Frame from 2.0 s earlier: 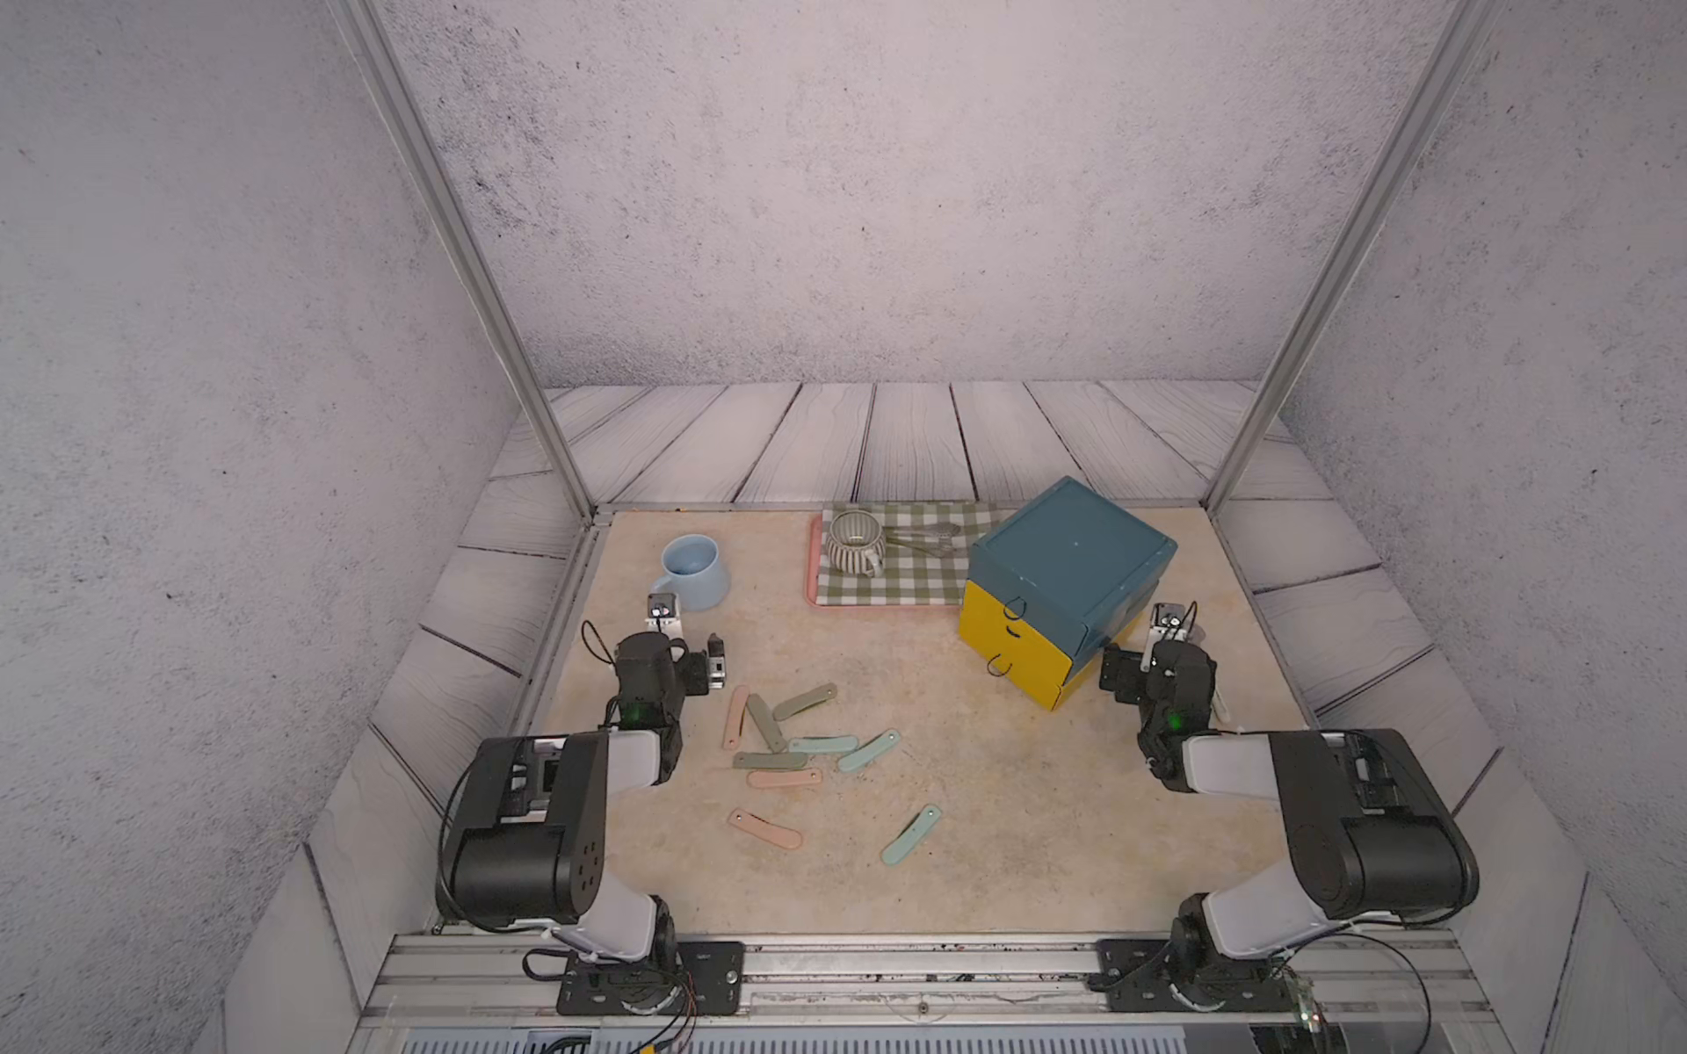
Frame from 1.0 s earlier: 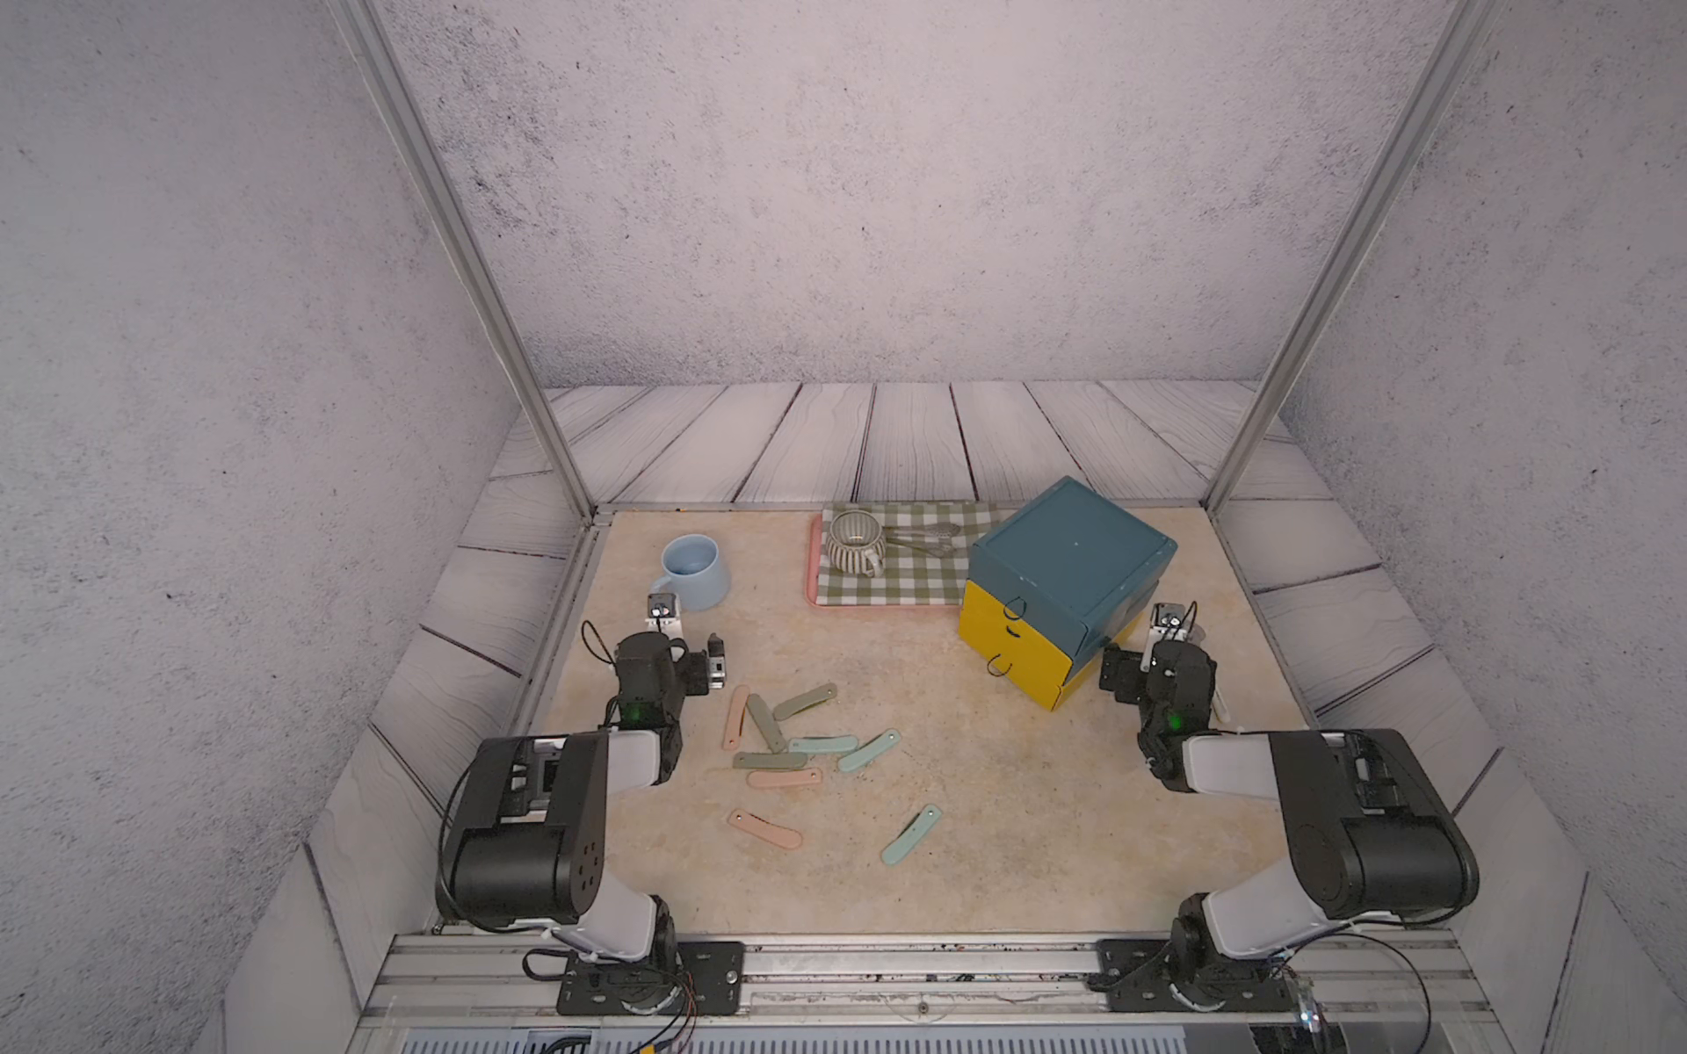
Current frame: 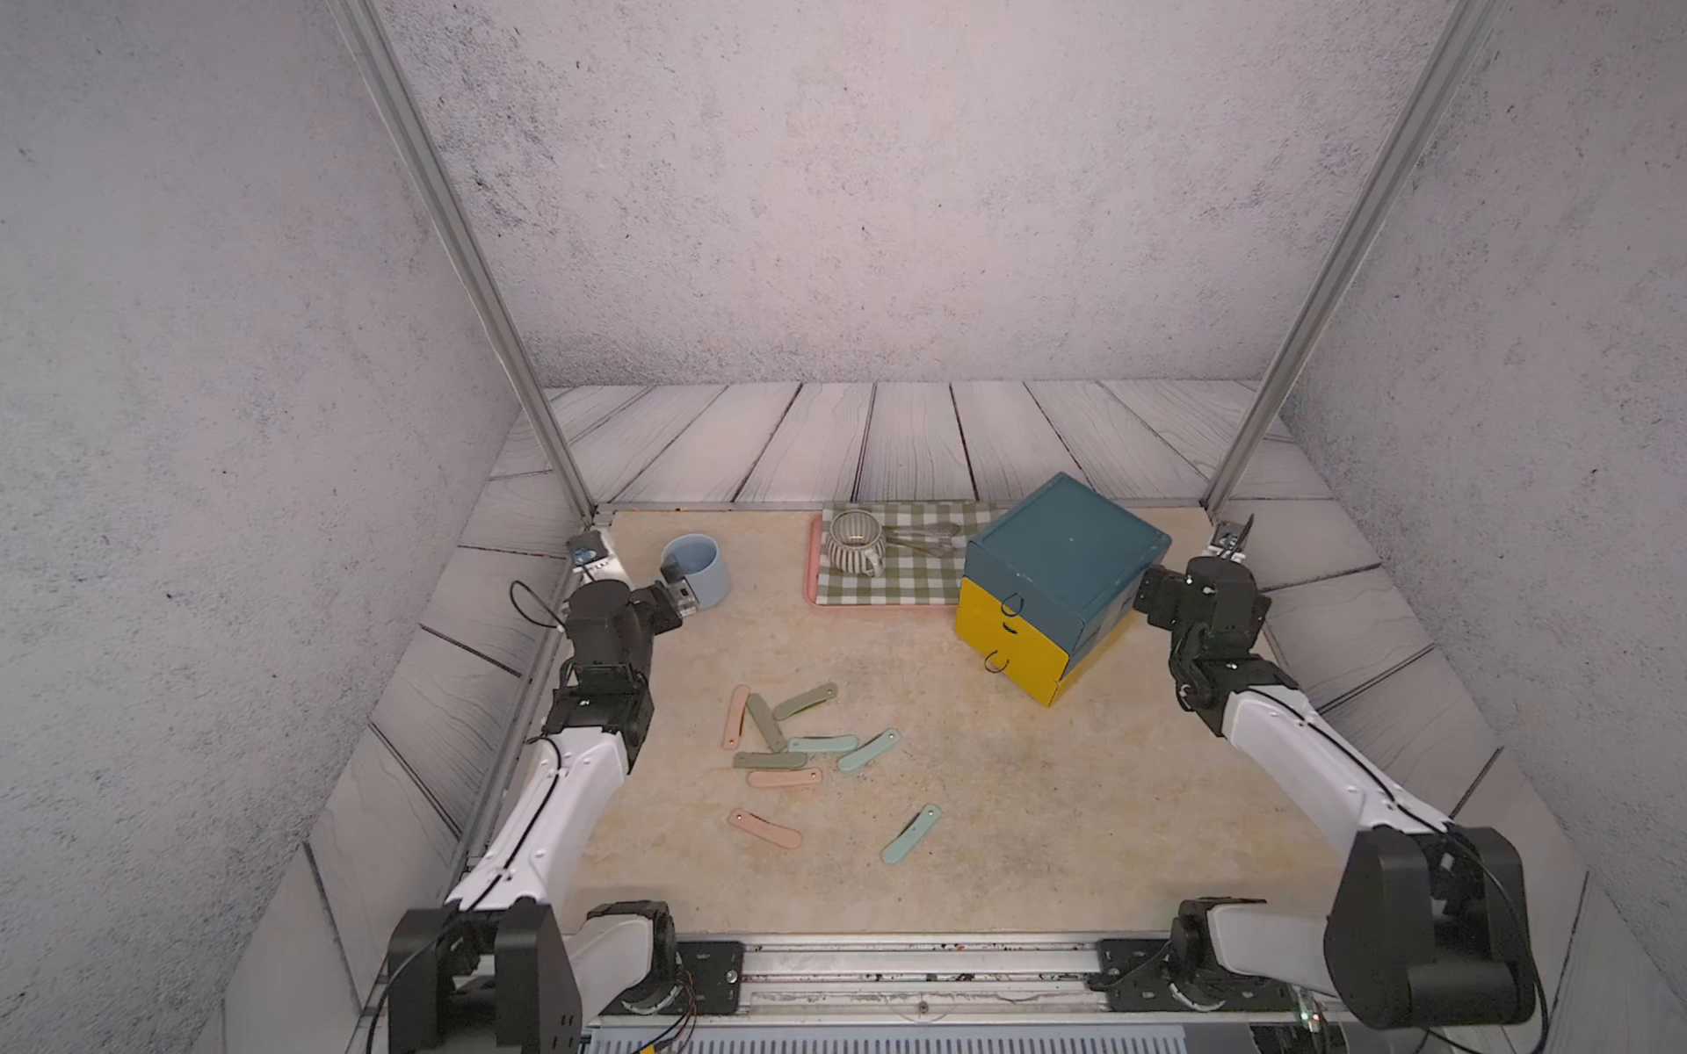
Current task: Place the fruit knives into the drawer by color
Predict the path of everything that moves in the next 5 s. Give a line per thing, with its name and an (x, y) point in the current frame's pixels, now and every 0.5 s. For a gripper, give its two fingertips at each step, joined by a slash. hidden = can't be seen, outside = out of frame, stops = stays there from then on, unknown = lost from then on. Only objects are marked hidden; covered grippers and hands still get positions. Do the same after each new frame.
teal drawer with loop handle: (1054, 572) (1054, 572) (1054, 572) (1054, 572) (1054, 572) (1054, 572) (1054, 572) (1054, 573) (1045, 581) (1012, 609) (1003, 615)
left gripper: (675, 569)/(691, 606) (701, 609)/(714, 646) (809, 603)/(804, 643) (904, 593)/(883, 627) (959, 582)/(933, 611) (996, 596)/(965, 624) (1017, 603)/(988, 627) (1019, 604)/(1009, 614) (1008, 612)/(1000, 620) (973, 640)/(965, 648) (964, 647)/(956, 655)
right gripper: (1149, 572)/(1136, 606) (1205, 601)/(1186, 638) (1199, 564)/(1181, 609) (1165, 532)/(1155, 577) (1120, 535)/(1110, 572) (1107, 543)/(1099, 574) (1104, 545)/(1097, 574) stops

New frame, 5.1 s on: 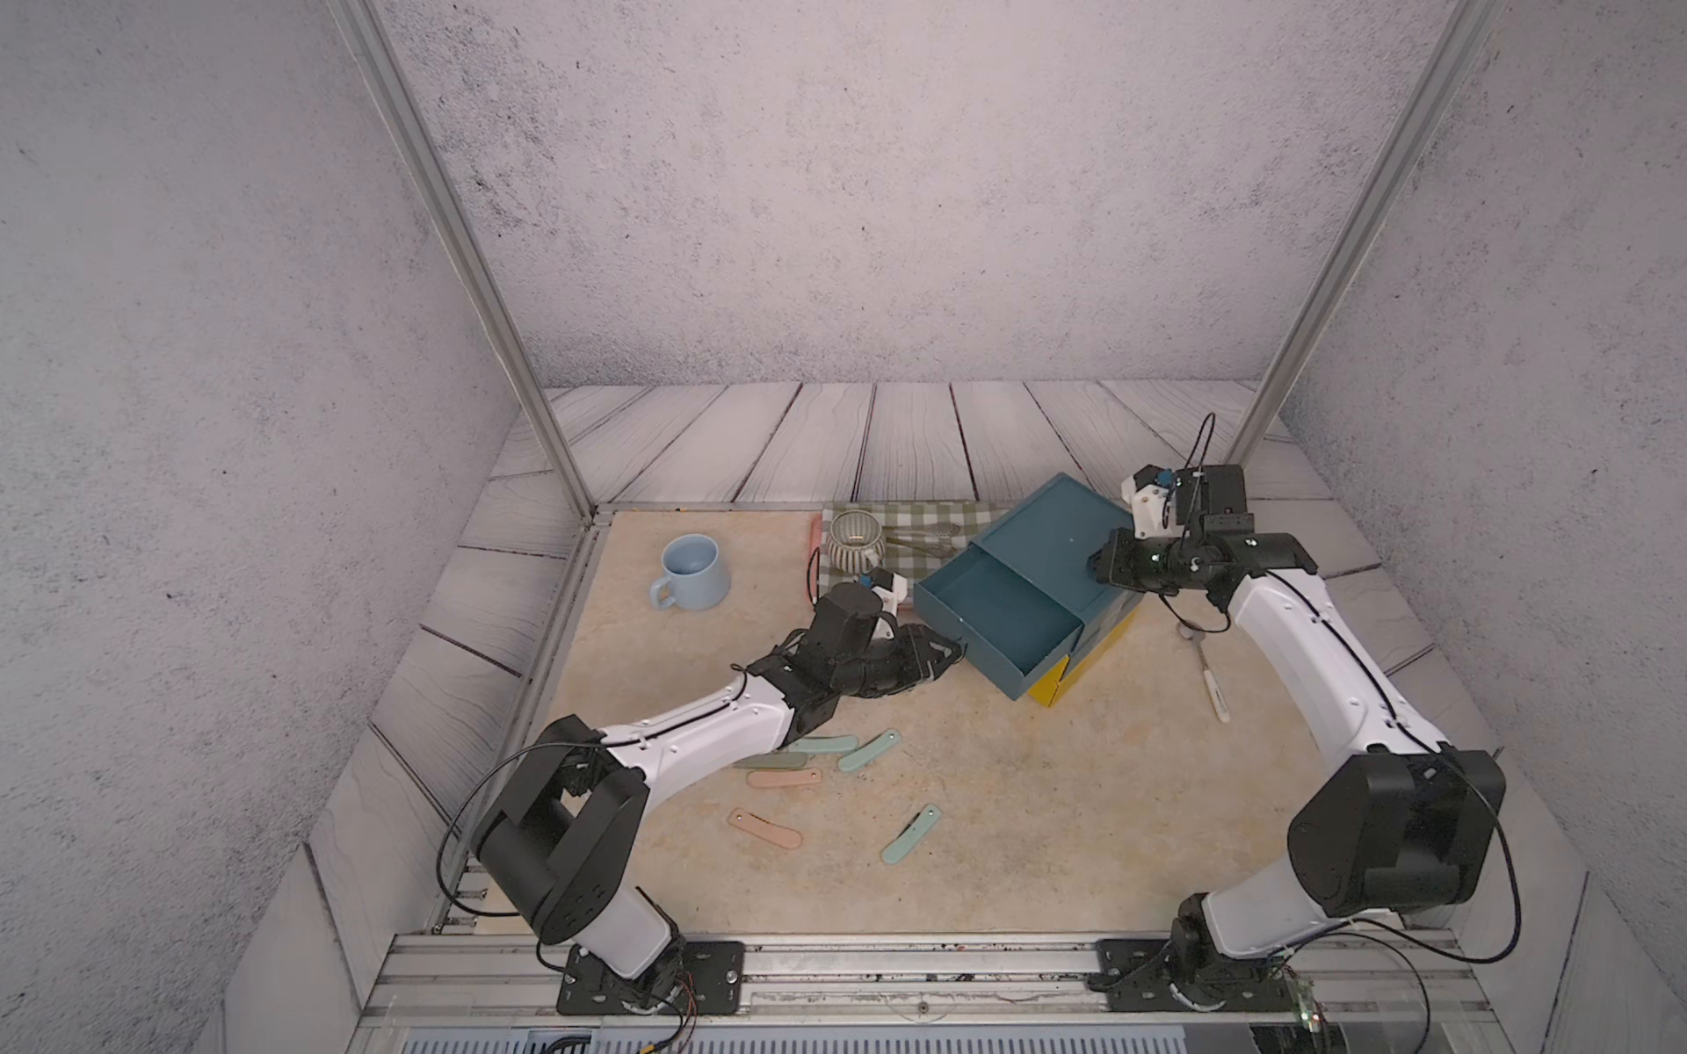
olive green fruit knife: hidden hidden hidden hidden (804, 701) (802, 701) (799, 701) (796, 701) (796, 700) (792, 690) (806, 647)
left gripper: (962, 648)/(954, 656) (939, 649)/(921, 681) (898, 656)/(881, 695) (866, 669)/(843, 693) (834, 682)/(806, 691) (824, 689)/(796, 690) (819, 694)/(793, 690) (813, 698)/(791, 690) (809, 695)/(793, 690) (805, 685)/(789, 680) (816, 640)/(801, 639)

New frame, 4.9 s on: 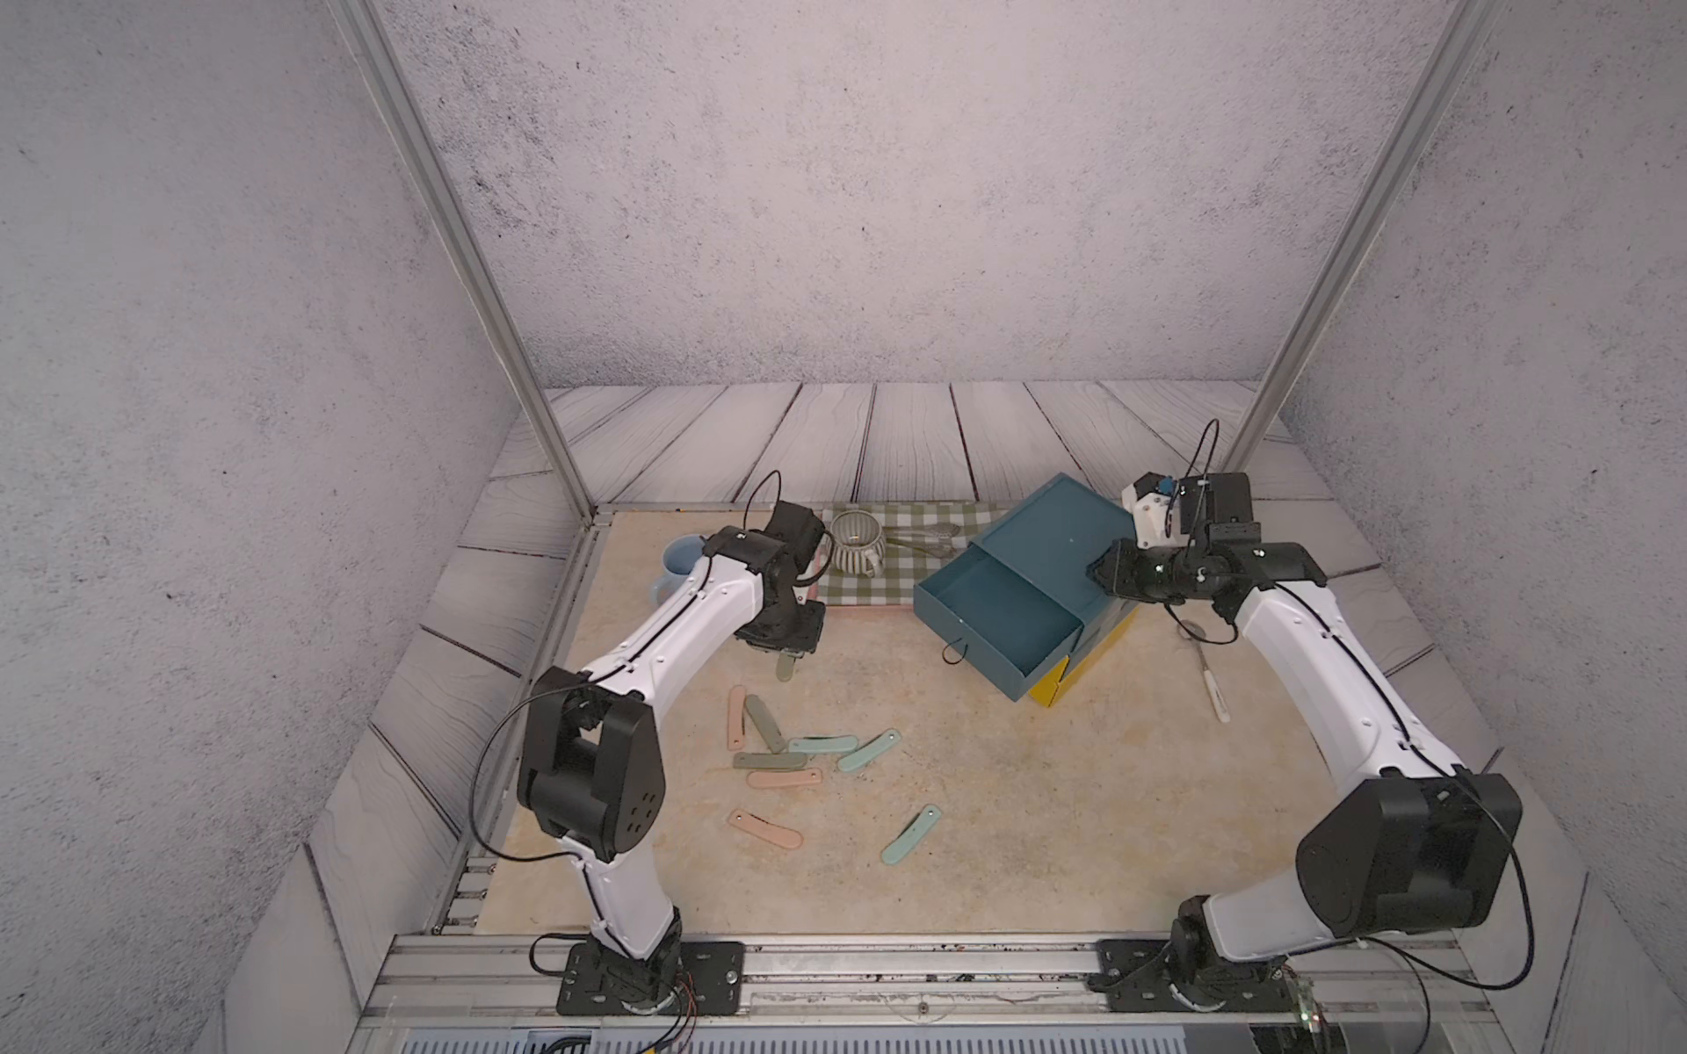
olive green fruit knife: (788, 656) (879, 608) (947, 574) (974, 579) (984, 599) (985, 604) (982, 616) stops
left gripper: (799, 651)/(783, 648) (888, 598)/(872, 604) (954, 561)/(939, 572) (979, 567)/(966, 577) (989, 589)/(976, 597) (992, 592)/(975, 603) (994, 596)/(969, 611) (965, 584)/(940, 602) (895, 556)/(873, 579) (813, 667)/(775, 684) (794, 715)/(754, 728)

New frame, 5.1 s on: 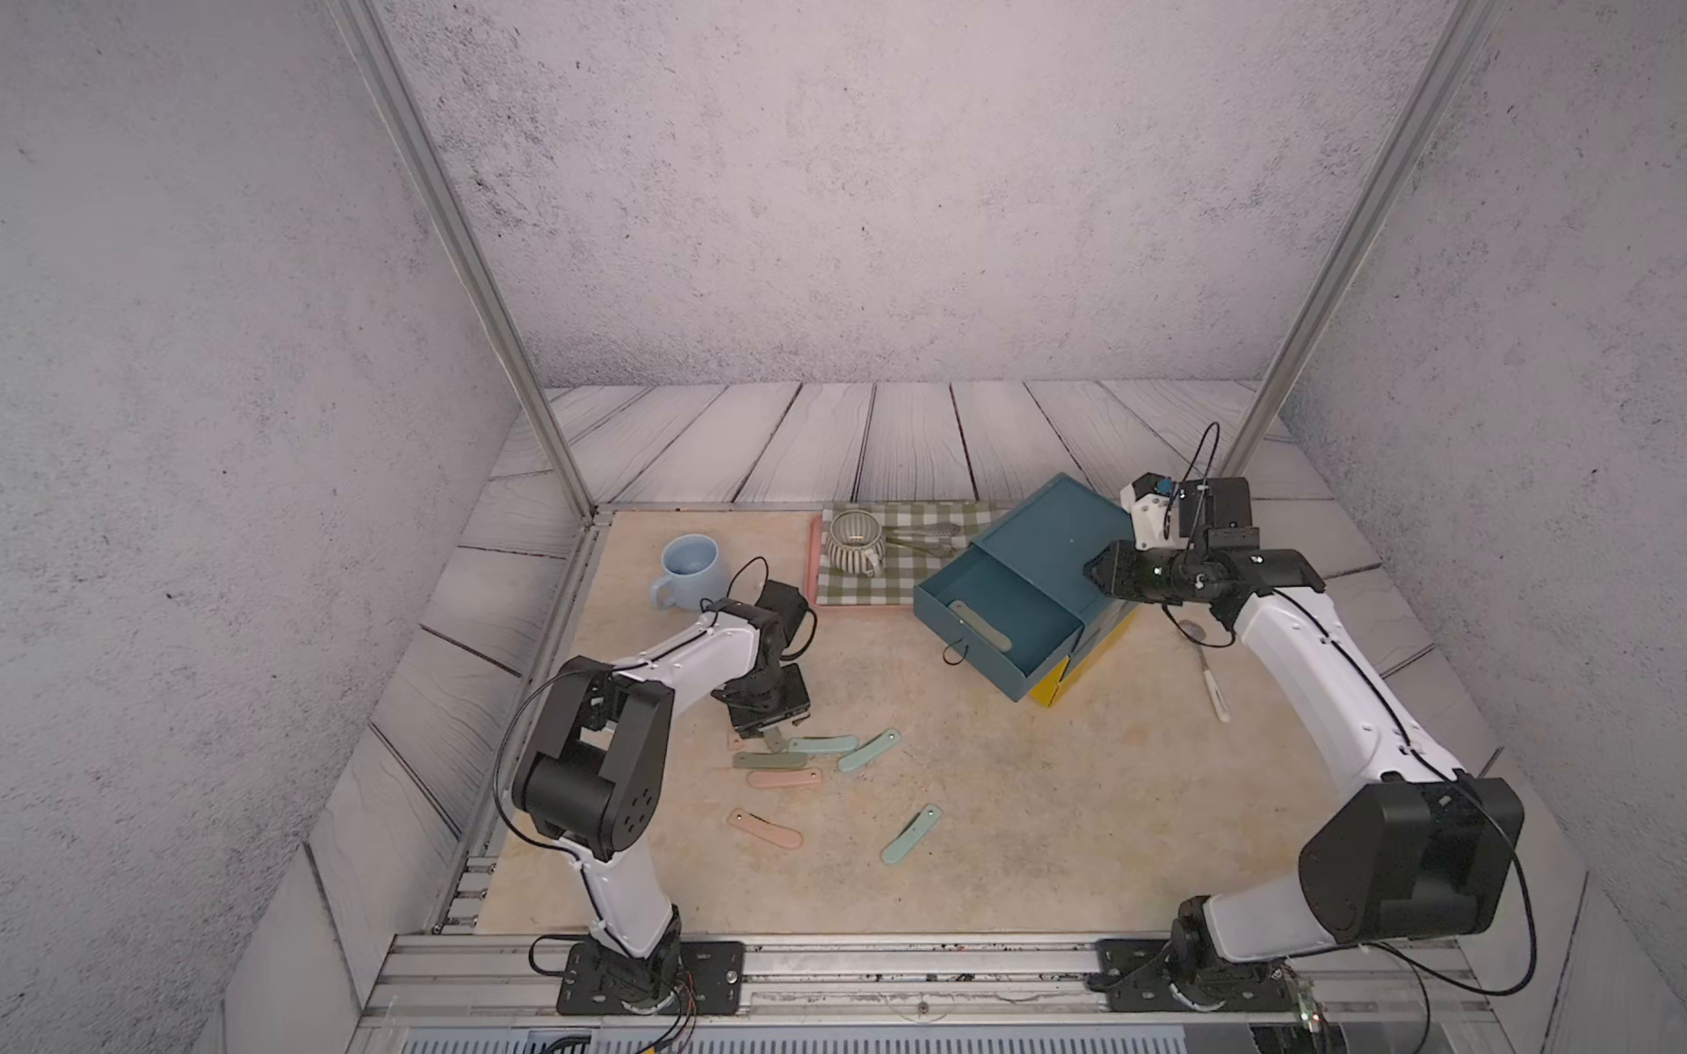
olive green fruit knife: (764, 722) (764, 722) (763, 723) (761, 726) (763, 717) (798, 683) (870, 639) (941, 596) (991, 603) (1003, 616) (1006, 618)
left gripper: (793, 719)/(754, 733) (783, 719)/(751, 729) (774, 720)/(750, 727) (769, 722)/(751, 727) (771, 709)/(754, 715) (805, 672)/(788, 678) (874, 626)/(859, 633) (944, 580)/(931, 588) (994, 588)/(981, 598) (1006, 600)/(993, 610) (1009, 602)/(994, 613)

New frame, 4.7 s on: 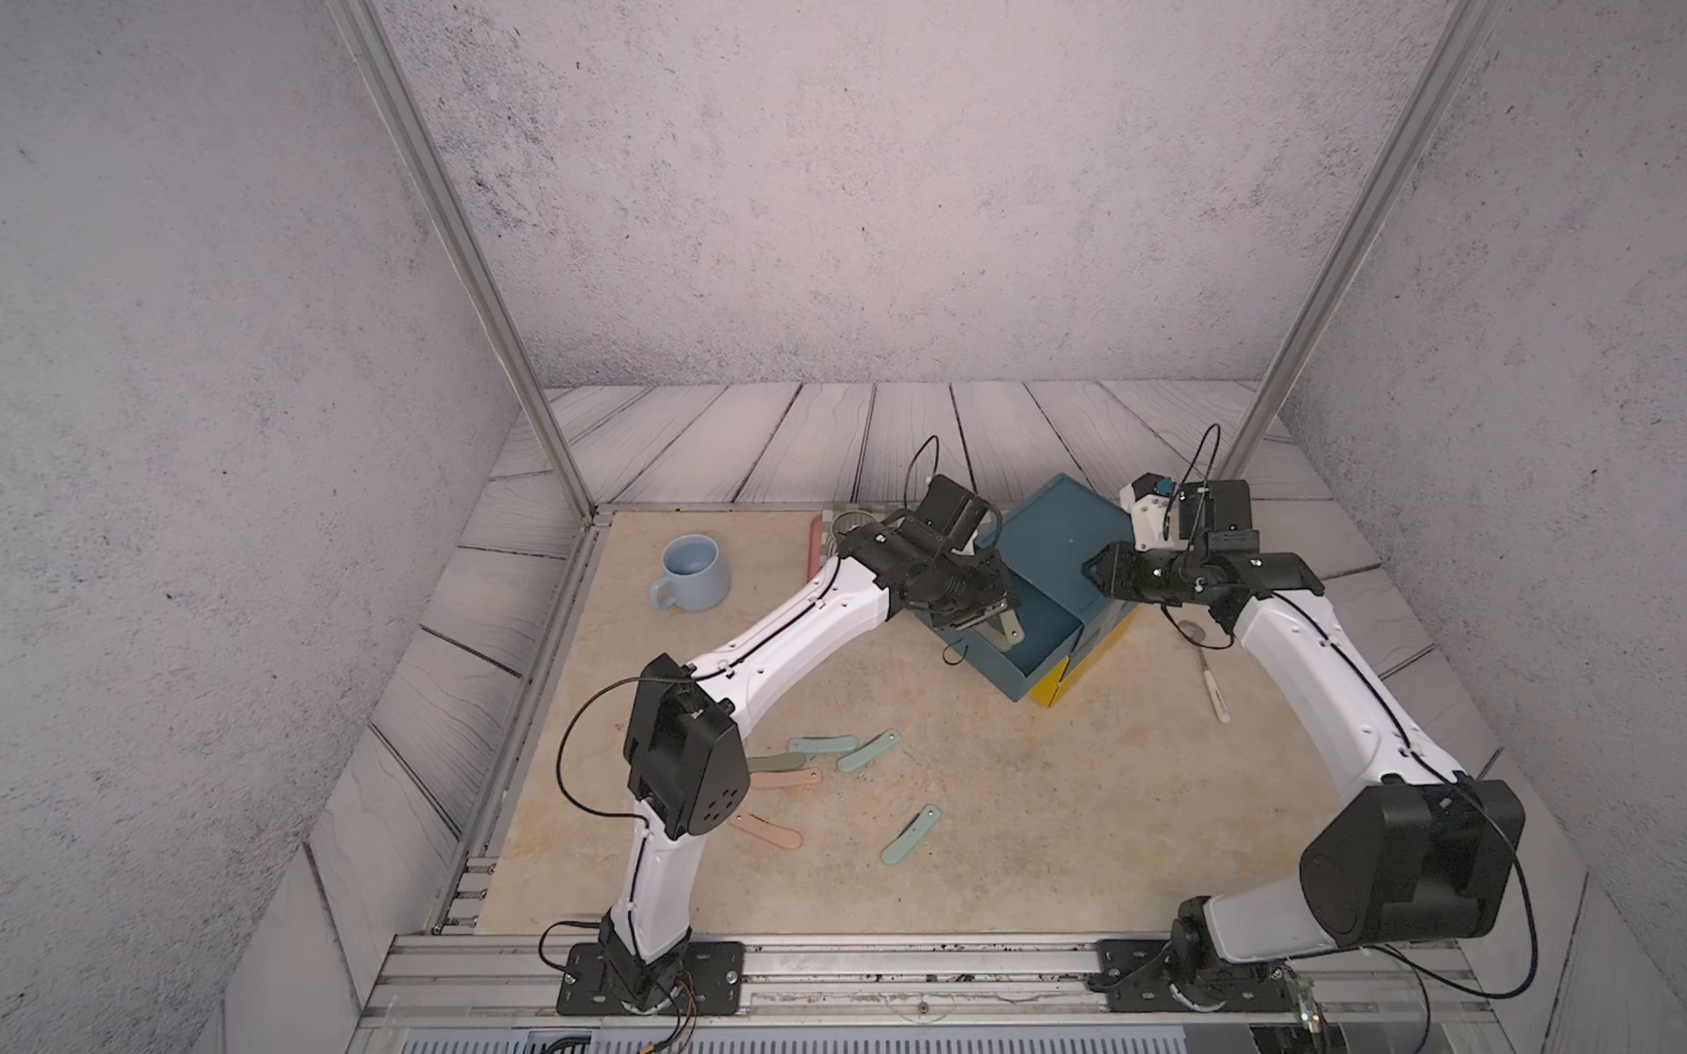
left gripper: (1007, 601)/(994, 611) (1010, 602)/(994, 614) (1012, 603)/(994, 617) (981, 583)/(959, 606) (902, 580)/(886, 611) (799, 727)/(762, 734) (798, 757)/(765, 763) (802, 757)/(774, 762) stops

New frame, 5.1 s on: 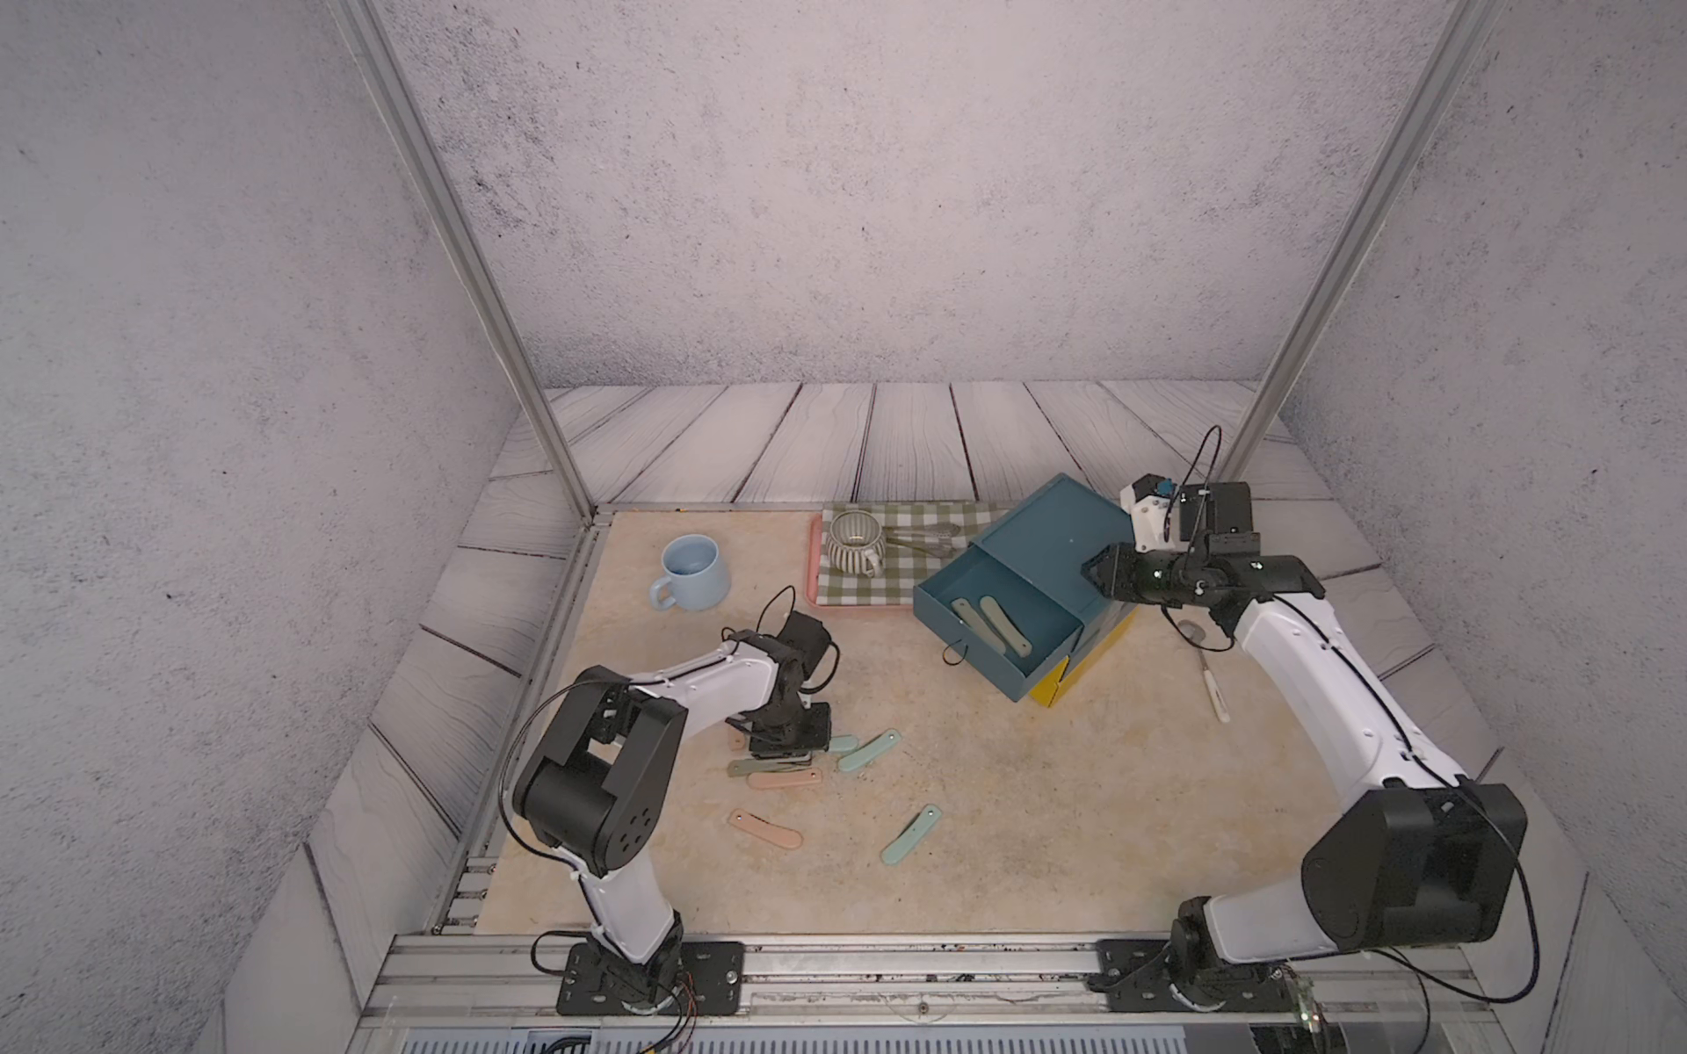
olive green fruit knife: (764, 764) (741, 772) (741, 774) (741, 774) (741, 773) (741, 772) (750, 724) (840, 657) (950, 603) (994, 603) (994, 627)
left gripper: (799, 756)/(783, 764) (762, 744)/(745, 741) (757, 751)/(734, 754) (753, 757)/(726, 765) (752, 760)/(729, 766) (749, 762)/(732, 767) (755, 714)/(740, 719) (846, 645)/(830, 654) (953, 585)/(939, 595) (999, 584)/(986, 594) (999, 606)/(983, 614)

